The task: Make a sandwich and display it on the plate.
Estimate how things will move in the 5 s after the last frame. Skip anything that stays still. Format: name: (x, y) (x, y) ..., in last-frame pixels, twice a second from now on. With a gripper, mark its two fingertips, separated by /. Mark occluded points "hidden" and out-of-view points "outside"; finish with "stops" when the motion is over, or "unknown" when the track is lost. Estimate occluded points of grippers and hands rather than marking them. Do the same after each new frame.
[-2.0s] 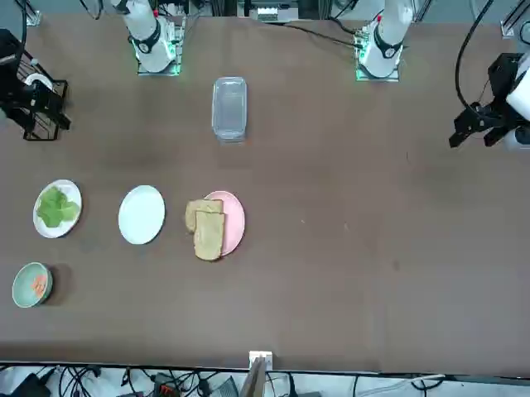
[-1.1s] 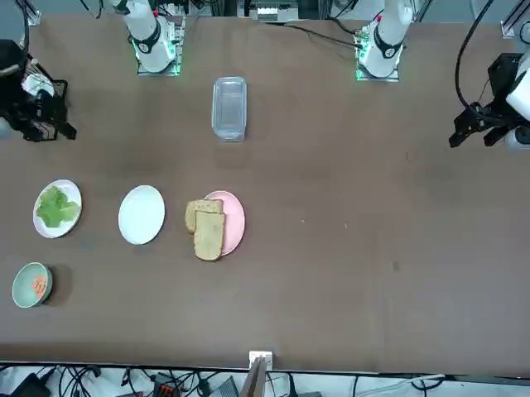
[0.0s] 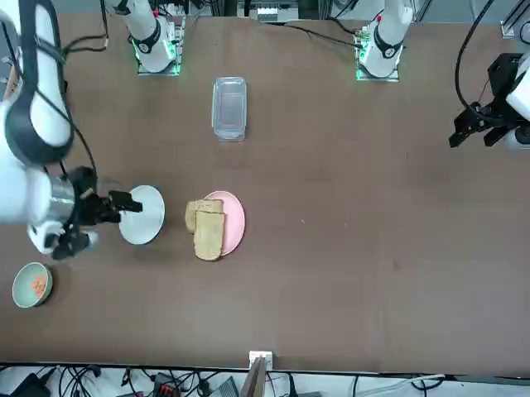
left gripper: (142, 208)/(121, 218) (168, 226)/(150, 240) (186, 237)/(173, 253) (197, 240)/(186, 257) (198, 244)/(188, 260) (200, 246)/(191, 262) (202, 247)/(196, 259) (205, 248)/(201, 256) (208, 249)/(206, 252) (208, 250)/(206, 253) (203, 253)/(201, 256)

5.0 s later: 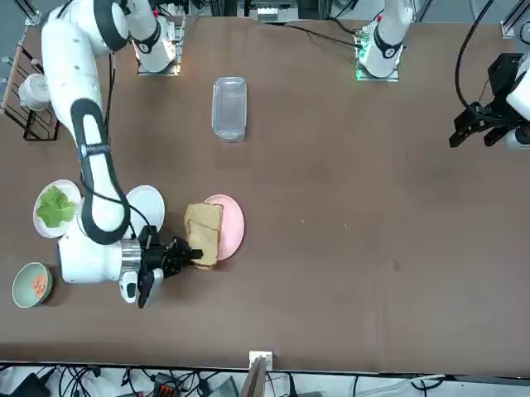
bread slice: (204, 242) (192, 231) (159, 225) (125, 217) (121, 221) (126, 217) (131, 213) (134, 213) (137, 212) stops
left gripper: (203, 253)/(201, 256) (191, 241)/(190, 245) (157, 237)/(156, 241) (122, 231)/(121, 234) (115, 237)/(114, 239) (119, 231)/(118, 234) (123, 226)/(121, 228) (125, 225)/(124, 227) (128, 223)/(126, 226) stops

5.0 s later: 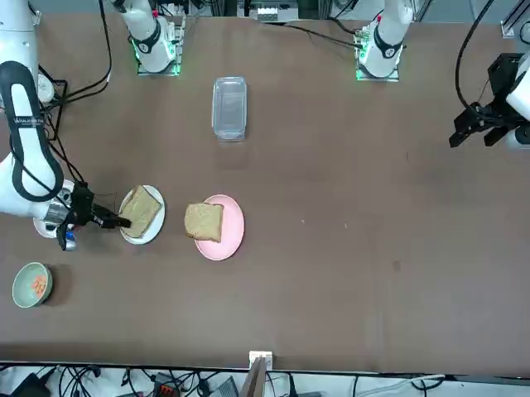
left gripper: (132, 222)/(130, 226) (132, 222)/(131, 226) (133, 223)/(131, 226) (131, 226)/(129, 229) (119, 232)/(116, 234) (103, 235)/(101, 238) (98, 235)/(96, 238) (85, 227)/(83, 231) (64, 244)/(39, 255) (56, 259)/(33, 274) (53, 266)/(39, 277)

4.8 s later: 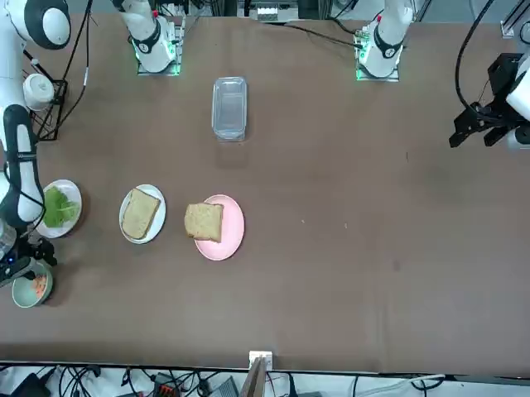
green bowl: (32, 285) (26, 284) (19, 284) (41, 269) (81, 246) (107, 231) (133, 215) (132, 208) (135, 207) (131, 205) (124, 206)
pink ham pieces: (39, 285) (33, 284) (26, 283) (44, 269) (66, 256) hidden hidden hidden (139, 219) stops
left gripper: (56, 263)/(36, 280) (50, 268)/(41, 275) (44, 270)/(41, 272) (64, 256)/(61, 259) (97, 237)/(95, 240) (117, 223)/(115, 226) (137, 209)/(136, 212) (131, 202)/(130, 205) (132, 199)/(132, 203) (126, 197)/(126, 200) (119, 197)/(118, 201)

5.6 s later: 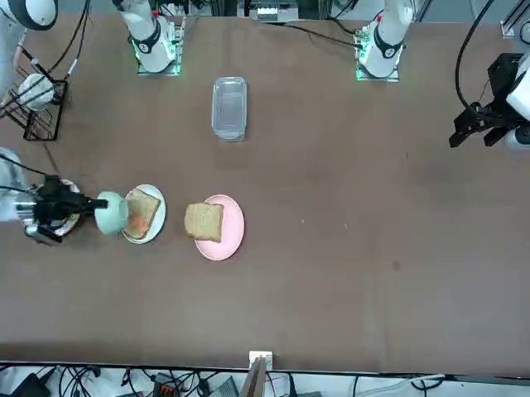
green bowl: (112, 213) (77, 237) (43, 265) (35, 278) stops
left gripper: (108, 203)/(107, 206) (83, 224)/(82, 227) (62, 251)/(59, 254) (58, 266)/(55, 268) (62, 271)/(52, 275) (67, 270)/(46, 280) (60, 252)/(38, 264) (54, 234)/(30, 248) (53, 197)/(29, 210) (65, 191)/(42, 203) (67, 191)/(46, 202)

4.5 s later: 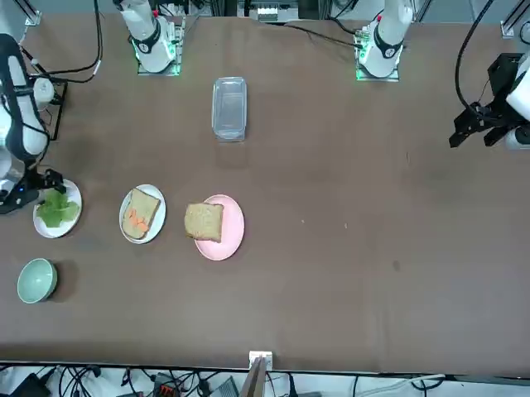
green lettuce leaf: (56, 208) (56, 208) (56, 208) (56, 209) (57, 213) (60, 217) (69, 222) (91, 236) (110, 240) (123, 236) (130, 226)
left gripper: (65, 191)/(42, 203) (67, 191)/(46, 202) (67, 192)/(49, 201) (62, 196)/(53, 200) (56, 200)/(52, 203) (57, 205)/(53, 208) (62, 213)/(58, 216) (83, 231)/(80, 234) (102, 238)/(98, 242) (115, 235)/(111, 238) (121, 225)/(118, 228)

